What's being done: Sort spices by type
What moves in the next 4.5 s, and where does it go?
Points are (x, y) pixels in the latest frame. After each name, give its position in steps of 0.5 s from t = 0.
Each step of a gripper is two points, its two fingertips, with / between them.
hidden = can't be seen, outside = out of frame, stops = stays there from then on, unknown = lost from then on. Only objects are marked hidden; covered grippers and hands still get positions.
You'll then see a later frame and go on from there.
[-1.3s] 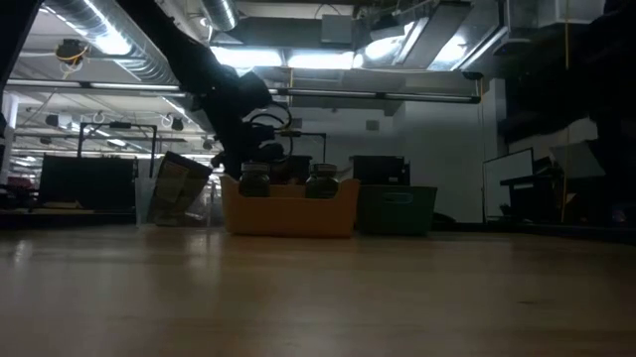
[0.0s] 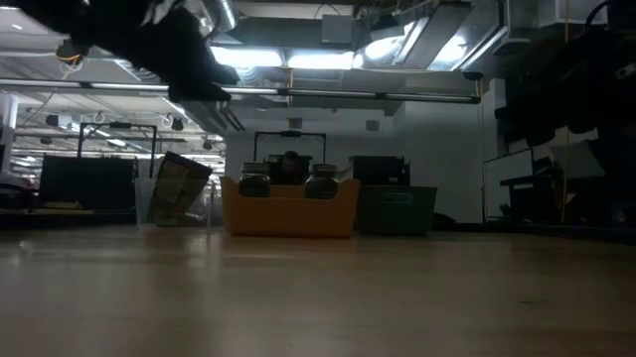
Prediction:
robot's left gripper: (233, 100)/(239, 87) (215, 111)/(210, 92) (200, 100)/(190, 83) (191, 86)/(180, 66) (178, 97)/(165, 78) (178, 104)/(166, 88) stops

